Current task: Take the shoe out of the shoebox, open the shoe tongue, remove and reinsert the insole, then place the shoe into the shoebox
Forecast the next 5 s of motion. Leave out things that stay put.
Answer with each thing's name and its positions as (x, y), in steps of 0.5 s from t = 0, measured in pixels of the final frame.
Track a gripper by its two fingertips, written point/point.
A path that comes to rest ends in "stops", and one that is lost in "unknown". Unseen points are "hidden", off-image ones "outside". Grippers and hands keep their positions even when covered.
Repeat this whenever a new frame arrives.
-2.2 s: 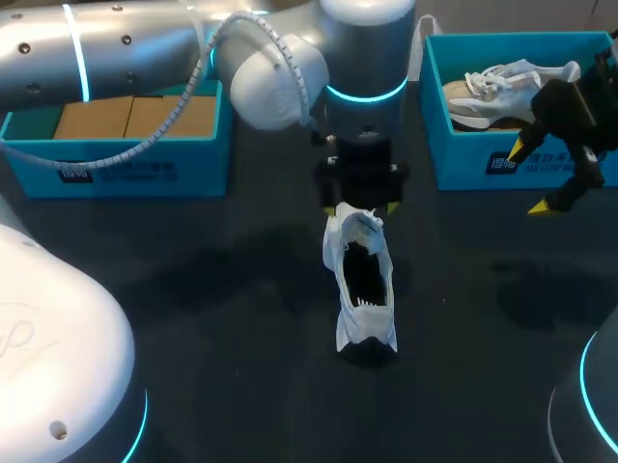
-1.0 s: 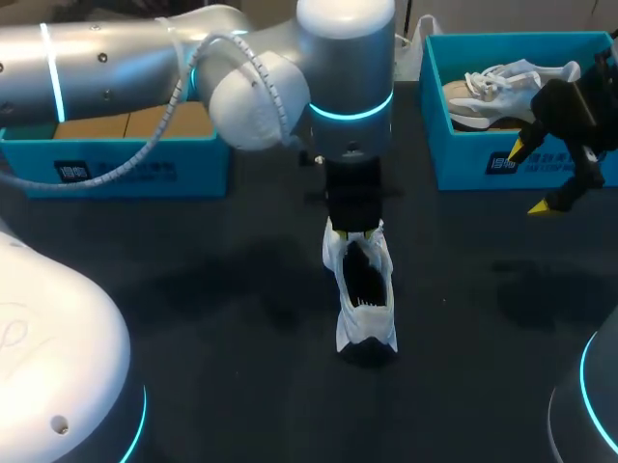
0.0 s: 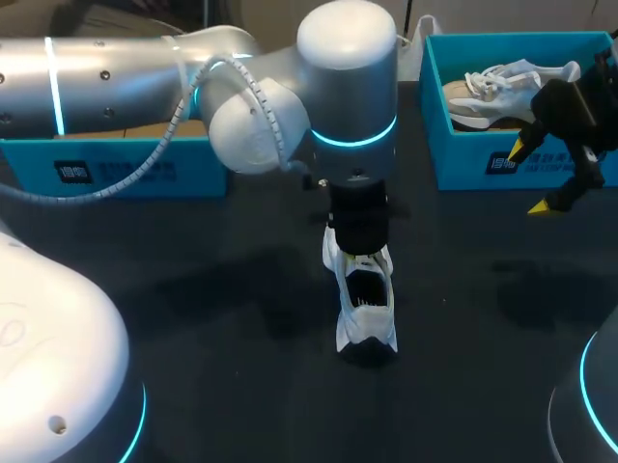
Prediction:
robot's left gripper: (367, 254)/(355, 255) (369, 264)/(359, 265) (367, 264)/(353, 268) (368, 257)/(356, 263) (369, 233)/(346, 257) (360, 224)/(327, 263) (361, 229)/(343, 274) (353, 245)/(356, 294) (358, 274)/(364, 328) (363, 298)/(372, 352) (363, 308)/(368, 359)

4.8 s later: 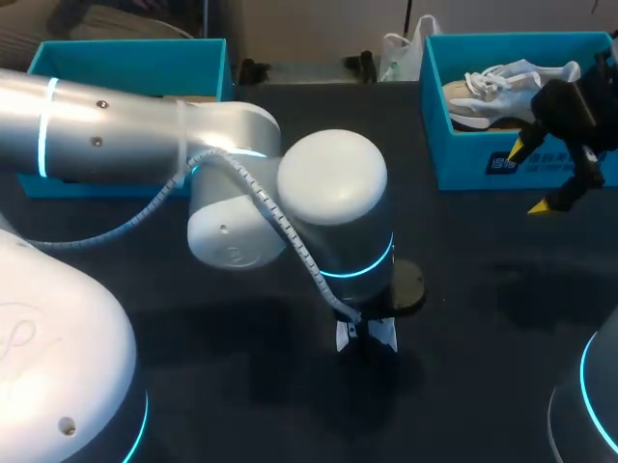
white sneaker with black logo: (360, 283) (360, 283) (360, 283) (355, 272) (355, 241) (355, 210) (354, 179) (328, 147) (287, 115) (222, 83) (148, 63)
robot's left gripper: (362, 305)/(369, 358) (365, 313)/(369, 363) (367, 330)/(367, 357) (367, 335)/(367, 344) (376, 290)/(377, 299) (371, 252)/(372, 261) (373, 249)/(373, 258) (345, 215)/(344, 224) (285, 159)/(284, 166) (214, 118)/(212, 125) (133, 95)/(131, 102)

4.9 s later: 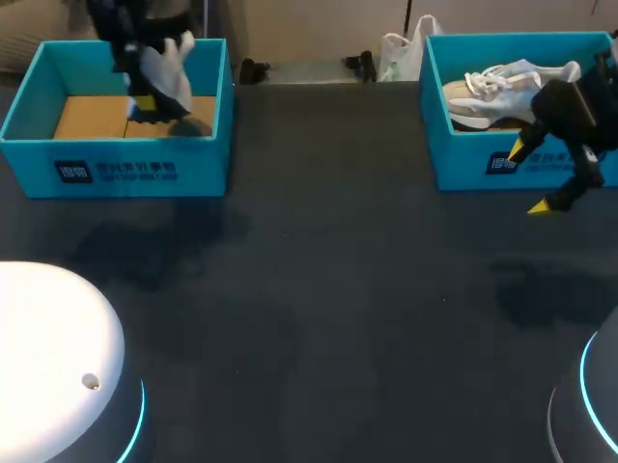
white sneaker with black logo: (161, 66) (95, 50) (49, 48) (38, 45) (37, 46) (39, 48) (41, 49) (52, 56) (68, 66) (73, 80) (78, 88)
robot's left gripper: (148, 101)/(146, 108) (72, 86)/(68, 92) (11, 87)/(5, 92) (2, 80)/outside (3, 81)/outside (16, 94)/(11, 100) (16, 95)/(10, 100) outside outside outside outside

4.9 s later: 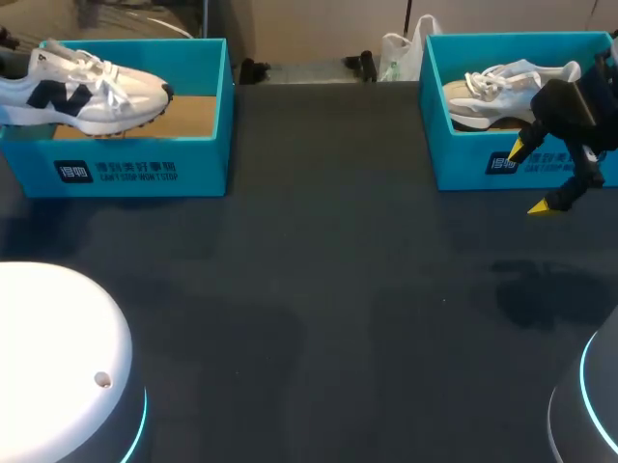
white sneaker with black logo: (75, 93) (88, 76) (100, 88) (106, 102) (113, 116) (118, 128) (120, 134) stops
robot's left gripper: outside (5, 71)/outside (25, 86)/(16, 85) (41, 105)/(32, 103) (40, 126)/(32, 124) (45, 140)/(37, 139) (53, 154)/(44, 152) (66, 144)/(32, 138) (46, 116)/(16, 112) (27, 89)/outside (17, 69)/outside
robot's right gripper: (533, 213)/(514, 166) (533, 213)/(514, 166) (533, 213)/(514, 166) (533, 213)/(514, 166) (533, 213)/(514, 166) (533, 213)/(514, 166) (533, 213)/(514, 166) (533, 213)/(514, 166) (533, 213)/(514, 166) (535, 203)/(524, 156) (539, 148)/(552, 114)

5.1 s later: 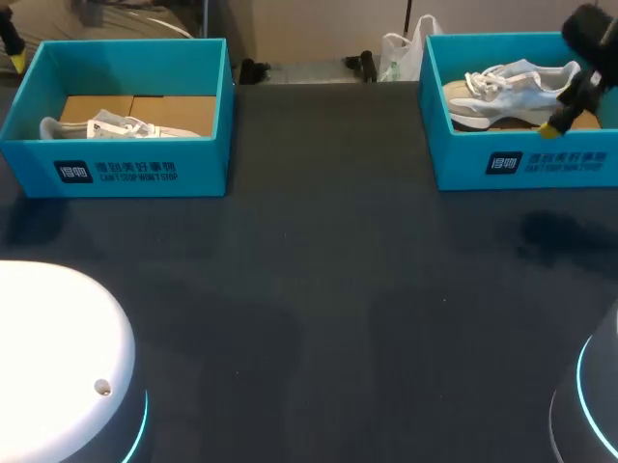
robot's right gripper: (542, 137)/(560, 106) (567, 83)/(605, 68) (563, 62)/(612, 60) (564, 63)/(612, 61) (570, 51)/outside (564, 49)/(611, 42) (565, 54)/(609, 50) (562, 57)/(604, 57) (555, 69)/(597, 69) (566, 80)/(588, 79) (566, 90)/(586, 88)

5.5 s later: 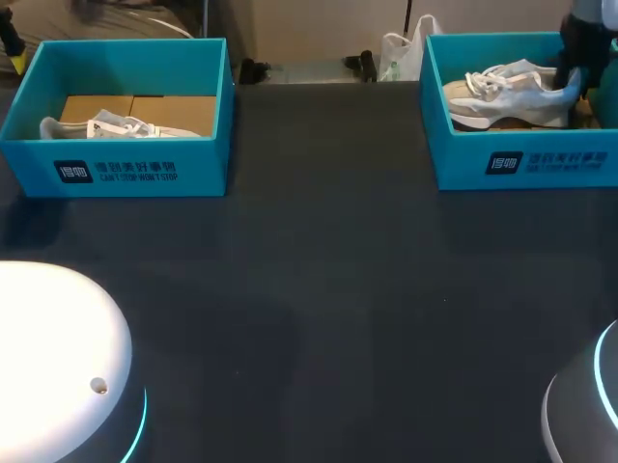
white and beige sneaker: (513, 95) (514, 101) (521, 80) (534, 47) (542, 23) (543, 11) (542, 19) (504, 34) (467, 65) (428, 104) (388, 148)
robot's right gripper: (562, 101)/(581, 99) (567, 102)/(574, 101) (579, 78)/(586, 77) (600, 37)/(608, 36) (612, 5)/outside outside outside (576, 12)/(585, 9) (545, 43)/(554, 39) (507, 76)/(516, 73) (476, 120)/(486, 117)

